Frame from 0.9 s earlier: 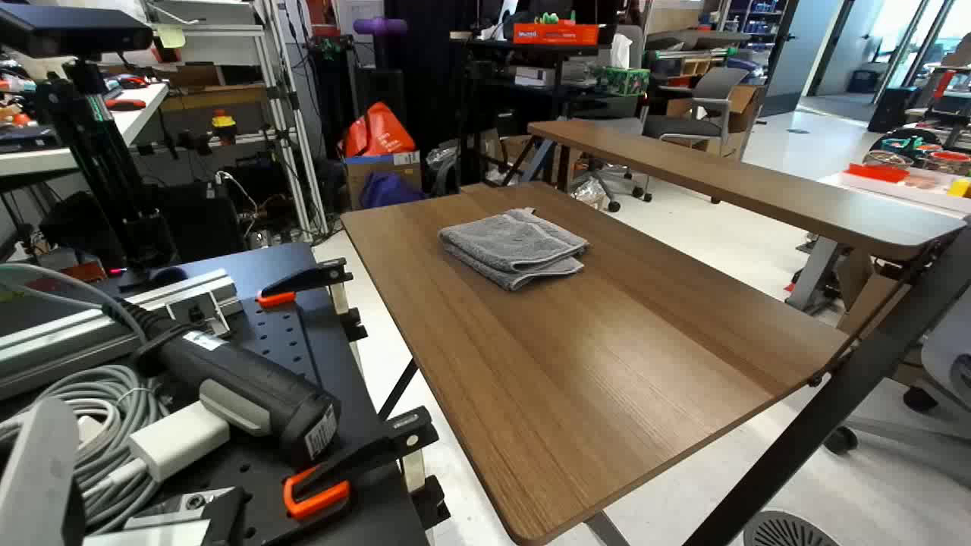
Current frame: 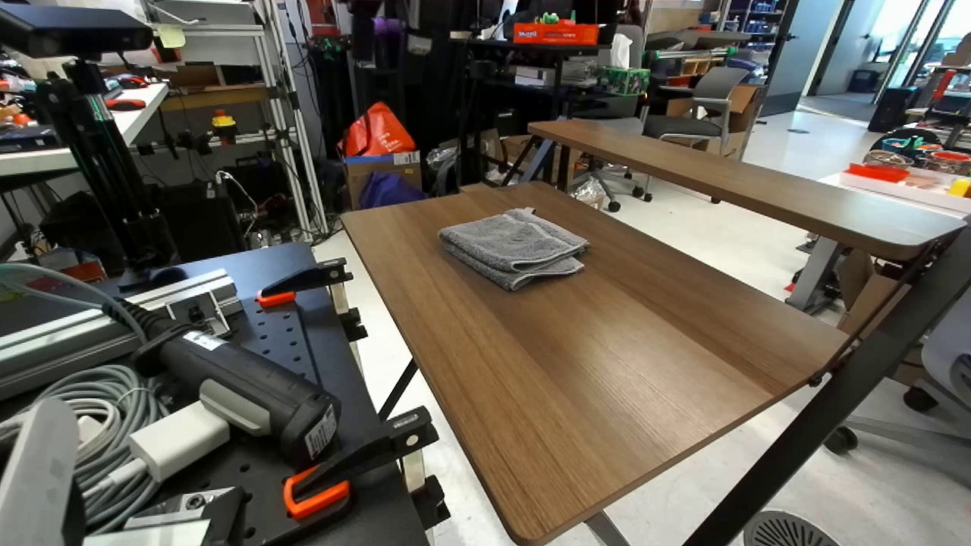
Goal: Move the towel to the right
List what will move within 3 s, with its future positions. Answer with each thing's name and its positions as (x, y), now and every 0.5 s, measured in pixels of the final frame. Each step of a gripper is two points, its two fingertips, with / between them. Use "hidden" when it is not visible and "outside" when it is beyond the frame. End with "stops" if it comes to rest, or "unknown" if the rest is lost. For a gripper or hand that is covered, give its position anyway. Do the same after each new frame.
folded gray towel: (514, 247) (514, 247) (514, 247) (514, 248) (529, 266) (556, 298) (583, 330)
gripper: (412, 83)/(367, 63) (479, 157)/(436, 139) (501, 209)/(462, 190) (516, 240)/(480, 219) (528, 255)/(492, 233) (558, 288)/(523, 258) (582, 332)/(553, 285)

